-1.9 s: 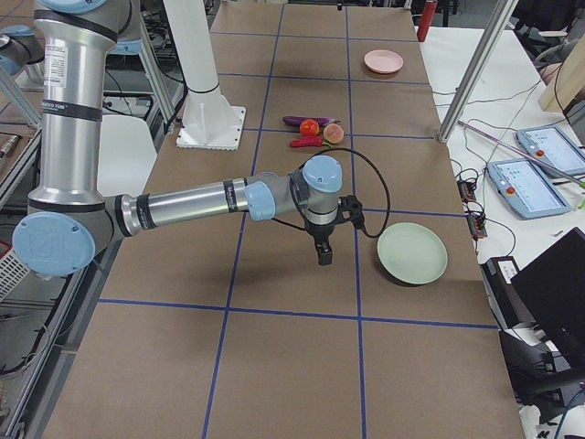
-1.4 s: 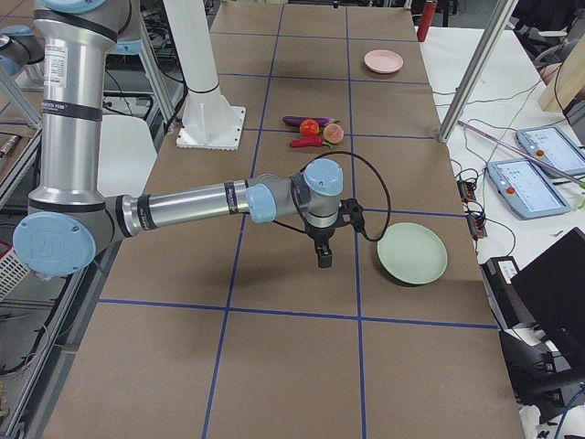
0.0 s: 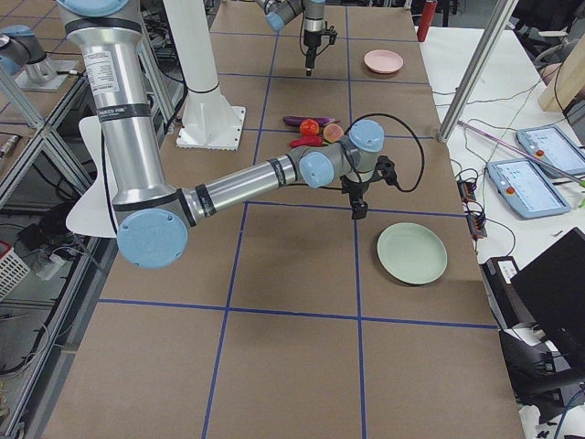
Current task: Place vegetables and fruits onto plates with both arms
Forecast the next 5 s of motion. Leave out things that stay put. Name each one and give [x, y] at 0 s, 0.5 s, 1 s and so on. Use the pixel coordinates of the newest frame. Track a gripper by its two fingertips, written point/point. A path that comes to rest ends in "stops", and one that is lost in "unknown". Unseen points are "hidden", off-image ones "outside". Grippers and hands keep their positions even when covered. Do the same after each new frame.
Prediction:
purple eggplant: [309, 121] [309, 121] [309, 121] [319, 109] [338, 89] [357, 69] [372, 57] [382, 57] stops
left gripper: [359, 219]/[358, 211] [358, 206]/[358, 199] [358, 194]/[358, 187] [353, 180]/[354, 174] [346, 165]/[347, 159] [339, 150]/[340, 144] [332, 142]/[335, 135] [326, 141]/[330, 134] [326, 141]/[330, 134] [327, 141]/[331, 134] [334, 140]/[338, 133]
right gripper: [308, 76]/[310, 71] [304, 95]/[306, 90] [299, 115]/[302, 110] [308, 112]/[310, 107] [327, 92]/[329, 87] [346, 72]/[348, 67] [362, 60]/[364, 55] [375, 59]/[377, 54] [376, 60]/[379, 55] [372, 62]/[376, 58] [360, 68]/[365, 65]

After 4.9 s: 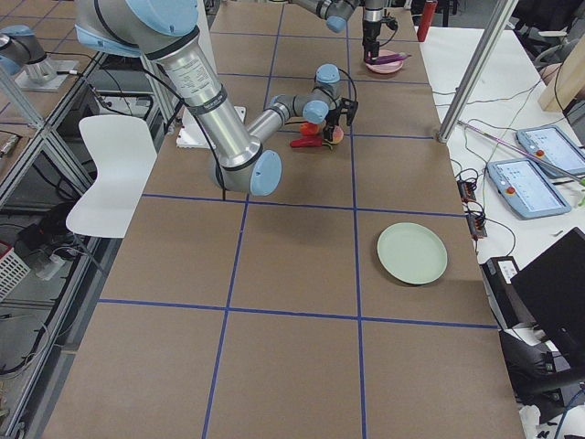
red chili pepper: [309, 142] [309, 142] [309, 142] [309, 142] [309, 142] [313, 138] [321, 130] [345, 101] [369, 66] [375, 61] [381, 56]
yellow-pink peach: [334, 134] [357, 132] [391, 177] [409, 216] [414, 249] [418, 266] [422, 267] stops
left gripper: [328, 141]/[332, 134] [351, 139]/[356, 132] [389, 184]/[391, 175] [410, 217]/[410, 207] [417, 239]/[417, 230] [413, 237]/[414, 228] [398, 207]/[400, 200] [365, 177]/[368, 169] [327, 150]/[331, 142] [316, 144]/[321, 137] [306, 139]/[311, 131]
right gripper: [368, 63]/[373, 59] [334, 86]/[339, 81] [326, 118]/[328, 112] [322, 137]/[322, 130] [319, 146]/[319, 138] [321, 146]/[321, 138] [329, 134]/[329, 129] [354, 102]/[355, 97] [379, 67]/[379, 64] [384, 61]/[385, 57] [389, 55]/[391, 51]

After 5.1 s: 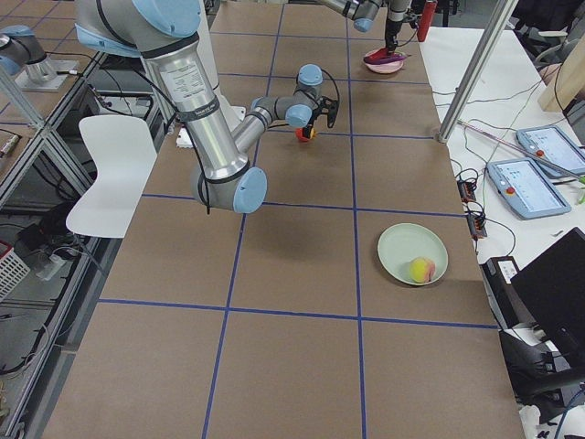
red pomegranate: [305, 133] [305, 133] [305, 133] [306, 132] [329, 139] [369, 158] [395, 195] [416, 236] [421, 245] stops
left gripper: [305, 138]/[310, 131] [302, 138]/[308, 131] [299, 138]/[305, 131] [298, 137]/[304, 131] [321, 145]/[327, 138] [363, 164]/[369, 156] [390, 199]/[394, 190] [410, 237]/[414, 228] [398, 227]/[399, 219] [371, 250]/[371, 241] [347, 269]/[346, 260]
right gripper: [389, 54]/[391, 50] [392, 54]/[392, 49] [395, 53]/[393, 48] [398, 53]/[394, 48] [397, 53]/[393, 47] [396, 53]/[392, 47] [395, 53]/[391, 47] [394, 53]/[389, 47] [385, 50]/[381, 45] [355, 35]/[353, 30] [332, 23]/[331, 18]

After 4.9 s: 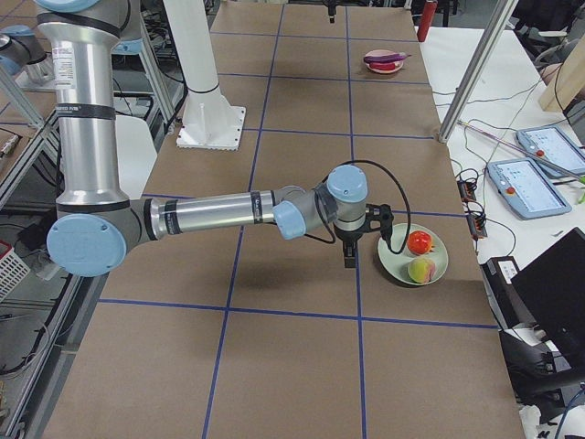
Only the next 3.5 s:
left gripper: [350, 268]/[349, 259] [337, 273]/[337, 264] [325, 278]/[324, 269] stops

